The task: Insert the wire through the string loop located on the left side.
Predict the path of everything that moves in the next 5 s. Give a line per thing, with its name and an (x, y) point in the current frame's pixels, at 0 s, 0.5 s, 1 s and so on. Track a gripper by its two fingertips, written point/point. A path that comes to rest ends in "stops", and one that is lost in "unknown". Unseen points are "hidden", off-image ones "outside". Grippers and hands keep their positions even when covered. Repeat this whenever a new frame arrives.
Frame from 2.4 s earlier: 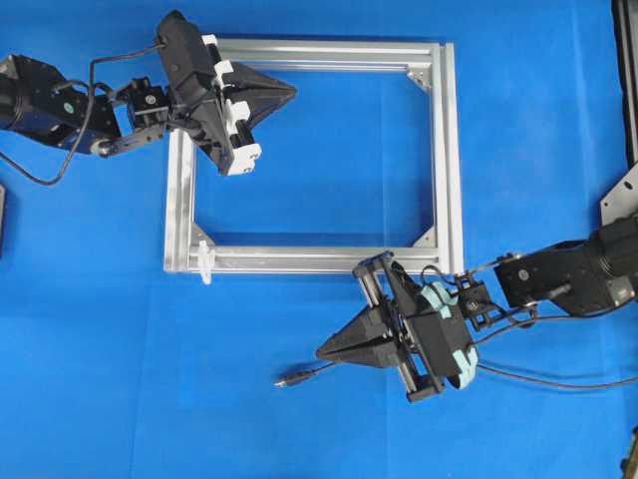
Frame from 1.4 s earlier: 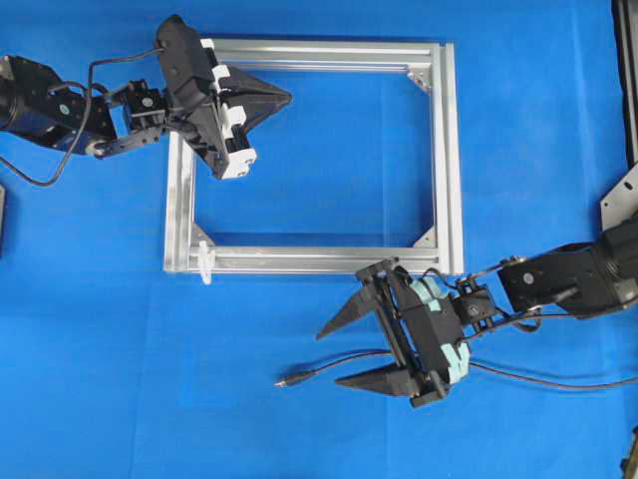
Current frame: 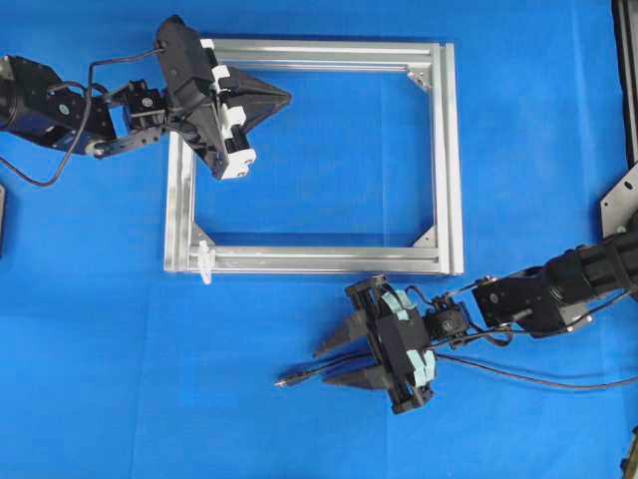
black wire with plug: (458, 363) (458, 361) (455, 355) (455, 351) (455, 350) (454, 336) (453, 316) (452, 297) (443, 299) (431, 308) (424, 314)
robot's left gripper: (290, 95)/(291, 99) (290, 96)/(291, 100) (290, 96)/(291, 100) (287, 98)/(288, 102) (287, 100)/(288, 104) (287, 100)/(288, 104) (287, 100)/(288, 104) (288, 106)/(290, 110) stops
robot's right gripper: (327, 383)/(320, 360) (323, 372)/(323, 370) (321, 368)/(321, 366) (325, 362)/(325, 361) (326, 362)/(325, 360) (326, 362)/(325, 360) (324, 356)/(323, 354) (316, 269)/(315, 267) (309, 255)/(309, 254) (264, 259)/(264, 257) (256, 261)/(256, 260)

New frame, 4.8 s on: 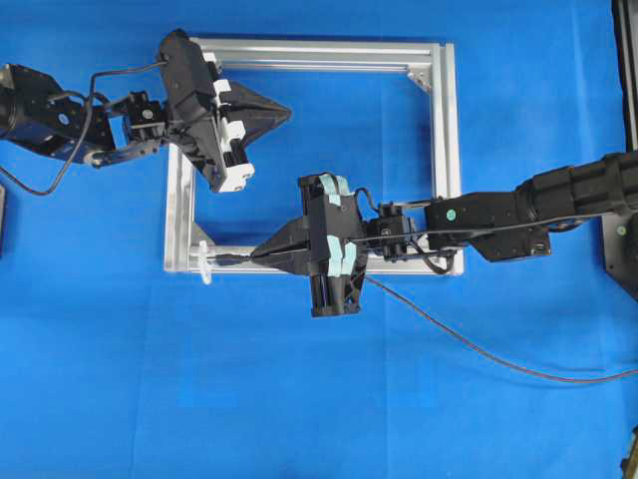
black wire with plug: (424, 314) (424, 315) (424, 316) (424, 316) (419, 317) (408, 320) (397, 323) stops
robot's left gripper: (290, 111)/(291, 114) (290, 111)/(291, 115) (290, 111)/(291, 115) (289, 111)/(291, 115) (290, 111)/(291, 115) (290, 111)/(291, 115) (289, 111)/(291, 115) (281, 113)/(282, 117) (206, 125)/(207, 129) (157, 137)/(158, 141) (163, 207)/(163, 212)
robot's right gripper: (256, 260)/(256, 259) (256, 262)/(256, 260) (256, 263)/(256, 262) (256, 263)/(256, 262) (256, 263)/(256, 262) (227, 267)/(227, 265) (204, 268)/(204, 267) stops

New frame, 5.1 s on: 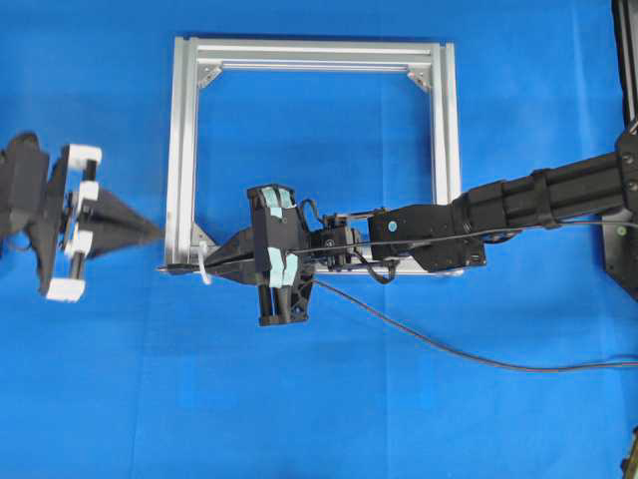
black wire with plug: (397, 323) (397, 323) (397, 323) (397, 323) (397, 323) (397, 323) (397, 323) (398, 325) (397, 328) (384, 325) (367, 320)
robot's left gripper: (161, 232)/(160, 236) (160, 254)/(156, 270) (165, 230)/(151, 297) (172, 234)/(159, 300) (173, 238)/(161, 303) (185, 244)/(173, 308) (184, 245)/(173, 308) (187, 261)/(182, 289) (185, 270)/(183, 280) (184, 270)/(182, 280) (159, 266)/(157, 276)
robot's right gripper: (205, 269)/(205, 268) (205, 269)/(205, 268) (205, 269)/(205, 268) (205, 269)/(205, 268) (205, 269)/(205, 268) (205, 269)/(205, 268) (205, 269)/(205, 268) (206, 270)/(206, 269) (205, 275)/(205, 269) (212, 300)/(214, 235) (213, 300)/(215, 236)

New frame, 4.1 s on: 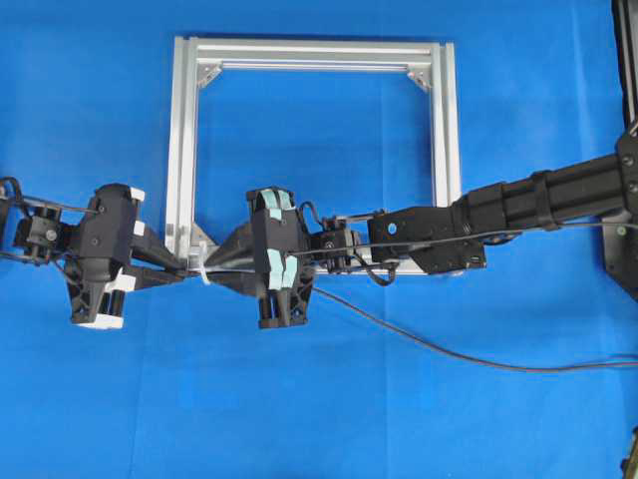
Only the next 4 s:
black wire with plug: (397, 329) (380, 324) (364, 319) (346, 316) (328, 303) (325, 300) (337, 301) stops
robot's left gripper: (184, 270)/(182, 280) (184, 270)/(182, 280) (145, 264)/(143, 273) (82, 251)/(79, 262) (22, 229)/(18, 240) (23, 226)/(19, 238) (41, 199)/(16, 270) (42, 192)/(20, 263) (42, 191)/(20, 262)
robot's right gripper: (205, 284)/(205, 260) (212, 300)/(214, 236) (213, 300)/(215, 236) (214, 300)/(216, 236) (213, 300)/(216, 236) (213, 300)/(216, 235) (212, 299)/(214, 234) (211, 299)/(212, 232) (205, 285)/(208, 213)

